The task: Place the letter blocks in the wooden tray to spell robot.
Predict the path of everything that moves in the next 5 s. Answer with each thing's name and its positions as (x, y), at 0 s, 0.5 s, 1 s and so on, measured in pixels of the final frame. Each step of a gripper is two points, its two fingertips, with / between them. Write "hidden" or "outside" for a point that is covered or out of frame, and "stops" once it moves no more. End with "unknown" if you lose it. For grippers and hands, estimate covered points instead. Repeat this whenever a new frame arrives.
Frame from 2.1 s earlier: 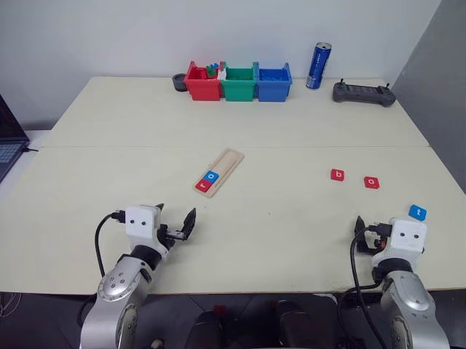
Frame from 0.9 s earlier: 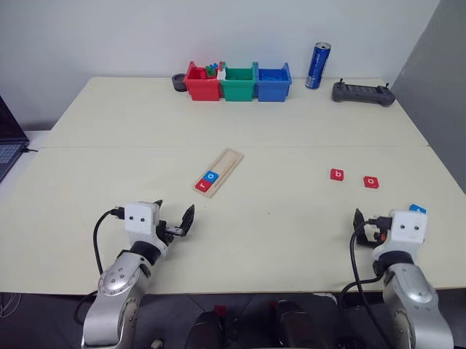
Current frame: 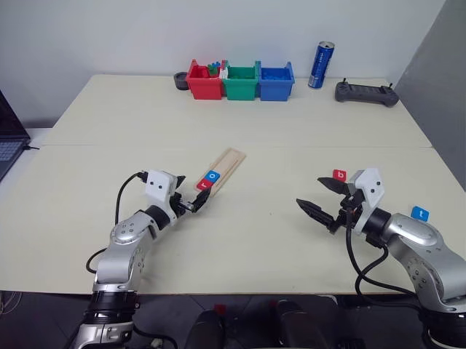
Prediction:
wooden tray: (221, 172) (221, 172) (222, 172) (227, 172) stops
red letter r block: (205, 185) (206, 184) (207, 184) (210, 183) stops
blue letter o block: (213, 176) (213, 176) (214, 175) (219, 175) stops
blue letter t block: (419, 214) (421, 214) (422, 215) (427, 219) stops
left gripper: (186, 176)/(211, 188) (191, 175)/(216, 187) (197, 175)/(221, 187) (204, 173)/(225, 184) (206, 174)/(219, 182) (205, 173)/(222, 184) (204, 173)/(225, 186) (210, 176)/(231, 189) (209, 176)/(230, 188) (207, 177)/(221, 185) (206, 177)/(224, 187)

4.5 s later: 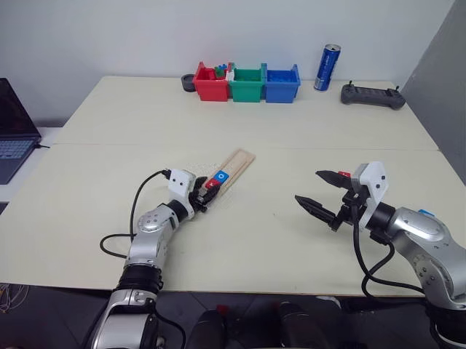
wooden tray: (229, 172) (229, 172) (229, 172) (229, 172) (227, 172) (228, 172) (228, 172) (239, 184) (253, 198) (253, 212) (248, 221)
red letter r block: (213, 185) (213, 185) (213, 185) (214, 185) (213, 185) (213, 185) (213, 185) (219, 192) (226, 200) (225, 210) (220, 218)
blue letter o block: (221, 177) (221, 176) (221, 176) (222, 176) (221, 176) (221, 176) (221, 177) (229, 186) (240, 197) (239, 209) (234, 218)
left gripper: (207, 177)/(221, 185) (206, 177)/(224, 187) (206, 177)/(228, 189) (208, 176)/(231, 189) (205, 178)/(229, 190) (205, 178)/(229, 190) (206, 179)/(226, 188) (215, 184)/(229, 200) (226, 190)/(233, 214) (227, 199)/(230, 225) (223, 206)/(223, 233)
right gripper: (295, 196)/(315, 172) (295, 196)/(316, 172) (295, 196)/(316, 172) (295, 197)/(316, 173) (295, 197)/(315, 174) (294, 197)/(315, 174) (294, 196)/(315, 172) (295, 209)/(311, 180) (297, 228)/(307, 190) (298, 232)/(306, 193) (299, 226)/(307, 189)

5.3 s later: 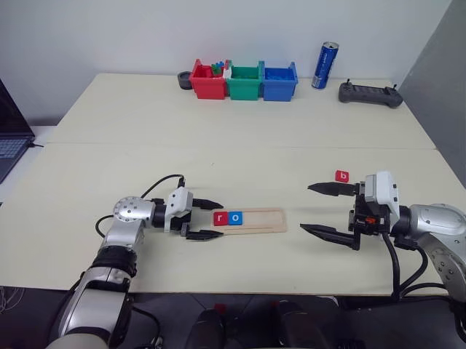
wooden tray: (249, 221) (267, 214) stops
red letter r block: (221, 218) (241, 209) stops
blue letter o block: (235, 218) (255, 210) stops
red letter b block: (342, 176) (342, 176) (342, 176) (341, 176) (341, 177) (342, 176) (342, 176) (341, 176) (341, 175) (340, 203) (337, 213)
left gripper: (224, 207)/(224, 233) (244, 198)/(244, 225) (245, 198)/(245, 223) (245, 197)/(245, 226) (231, 181)/(230, 214) (239, 187)/(243, 221) (242, 192)/(255, 225) (243, 196)/(260, 227) (241, 196)/(258, 227) (236, 205)/(253, 237) (236, 212)/(250, 245)
right gripper: (299, 225)/(307, 187) (299, 222)/(307, 185) (299, 222)/(308, 185) (299, 221)/(309, 185) (309, 230)/(321, 196) (323, 207)/(343, 187) (327, 183)/(351, 178) (329, 170)/(353, 174) (333, 176)/(348, 177) (334, 203)/(347, 203) (328, 213)/(345, 205)

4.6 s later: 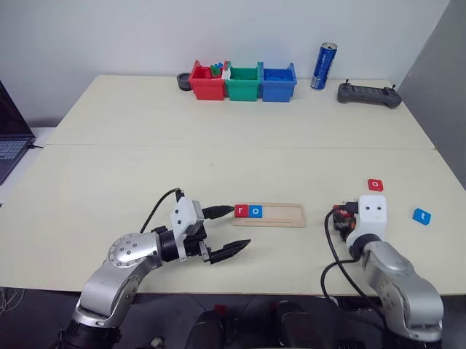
red letter b block: (339, 210) (336, 214) (333, 217) (335, 218) (334, 218) (330, 217) (296, 206) (281, 207) (275, 209) stops
left gripper: (235, 208)/(251, 240) (236, 213)/(249, 247) (237, 217)/(248, 254) (242, 222)/(250, 261) (244, 218)/(250, 258) (244, 214)/(252, 254) (224, 216)/(233, 253) (218, 212)/(228, 249) (216, 209)/(226, 245) stops
right gripper: (334, 209)/(347, 209) (326, 213)/(345, 204) (317, 217)/(343, 199) (325, 231)/(329, 200) (331, 236)/(333, 207) (330, 225)/(331, 212) (296, 214)/(297, 199) (282, 215)/(284, 200) (276, 217)/(277, 202) (273, 224)/(272, 195) (288, 219)/(290, 188)

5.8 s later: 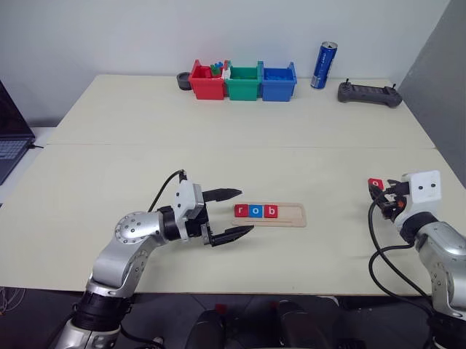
red letter o block: (376, 184) (375, 184) (374, 183) (359, 202) (342, 220) (333, 226) (335, 226) (335, 226) (334, 225) (319, 216) (295, 207)
left gripper: (242, 191)/(254, 226) (248, 190)/(259, 225) (250, 192)/(261, 227) (247, 194)/(258, 229) (245, 196)/(256, 232) (245, 197)/(256, 233) (246, 198)/(255, 234) (247, 200)/(252, 240) (248, 201)/(250, 243) (242, 201)/(245, 241) (228, 202)/(233, 241)
right gripper: (370, 184)/(388, 180) (362, 184)/(389, 184) (365, 183)/(383, 186) (352, 203)/(367, 203) (328, 219)/(348, 212) (315, 225)/(340, 207) (331, 237)/(343, 208) (332, 239)/(338, 211) (332, 237)/(335, 214) (319, 224)/(321, 209) (296, 216)/(297, 200)

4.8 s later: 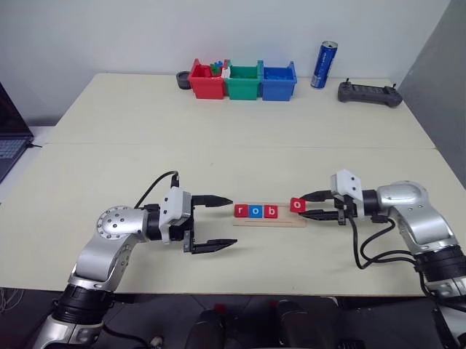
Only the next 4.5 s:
red letter o block: (298, 205) (291, 210) (288, 211) (287, 212) (288, 213) (290, 213) (287, 212) stops
blue letter t block: hidden (424, 216) (422, 215) (422, 215) hidden hidden (422, 215) (421, 214) (391, 212) (345, 216)
left gripper: (233, 201)/(237, 240) (224, 203)/(231, 241) (224, 203)/(231, 241) (224, 201)/(232, 239) (236, 202)/(244, 241) (254, 203)/(262, 243) (260, 196)/(269, 233) (256, 196)/(264, 234) (254, 197)/(263, 236) (248, 202)/(257, 241)
right gripper: (299, 214)/(300, 198) (292, 218)/(293, 203) (288, 219)/(289, 204) (289, 221)/(290, 200) (320, 220)/(332, 197) (367, 212)/(395, 200) (402, 204)/(432, 204) (402, 207)/(430, 213) (381, 209)/(399, 213) (333, 213)/(354, 210)

